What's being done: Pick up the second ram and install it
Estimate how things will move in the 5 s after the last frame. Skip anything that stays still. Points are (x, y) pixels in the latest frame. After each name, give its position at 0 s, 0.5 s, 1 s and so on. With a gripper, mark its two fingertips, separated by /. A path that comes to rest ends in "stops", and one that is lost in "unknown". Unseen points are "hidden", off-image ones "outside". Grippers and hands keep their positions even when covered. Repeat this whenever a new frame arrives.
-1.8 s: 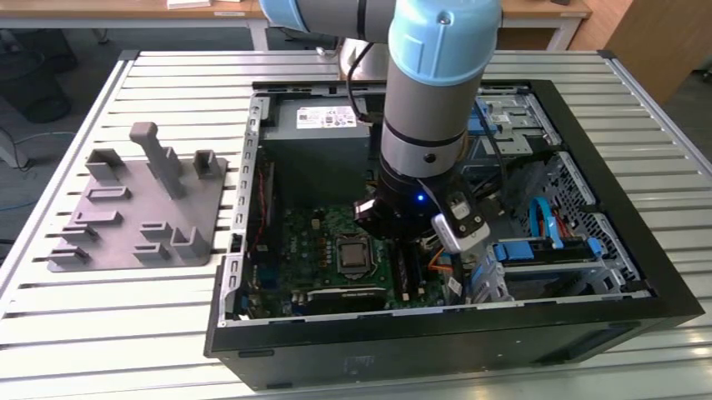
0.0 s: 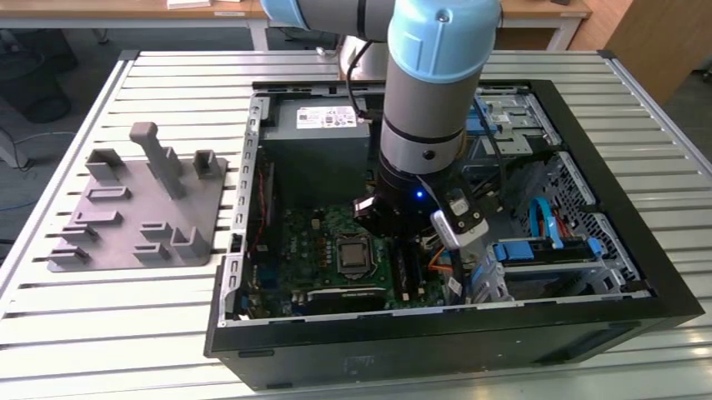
gripper: (399, 247)/(396, 247) (399, 246)/(396, 246) (399, 246)/(396, 246) (399, 247)/(396, 247) (399, 248)/(397, 248) (399, 249)/(396, 249) (399, 249)/(396, 249) (401, 249)/(394, 249) (403, 245)/(395, 245) (404, 235)/(397, 236) (402, 228)/(402, 228)

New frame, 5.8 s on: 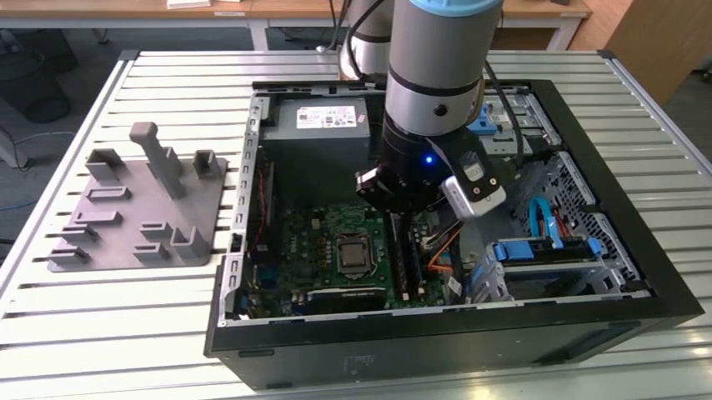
gripper: (402, 228)/(402, 228) (402, 228)/(402, 228) (402, 227)/(402, 227) (399, 220)/(399, 220) (396, 213)/(396, 213) (395, 213)/(395, 213) (394, 216)/(394, 216) (394, 217)/(394, 217) (395, 213)/(395, 213) (397, 224)/(397, 224) (399, 238)/(399, 238)

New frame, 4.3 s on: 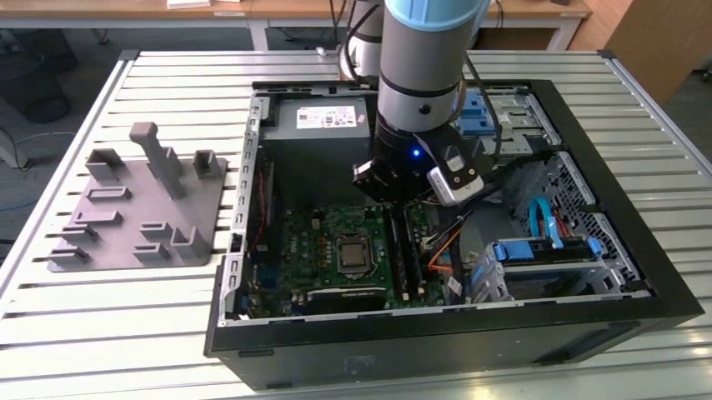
gripper: (396, 218)/(396, 218) (398, 232)/(398, 232) (400, 247)/(400, 247) (401, 259)/(401, 259) (401, 261)/(401, 261) (402, 257)/(402, 257) (401, 248)/(401, 248) (399, 237)/(399, 237) (401, 229)/(400, 229) (403, 221)/(402, 221) (403, 220)/(403, 220)

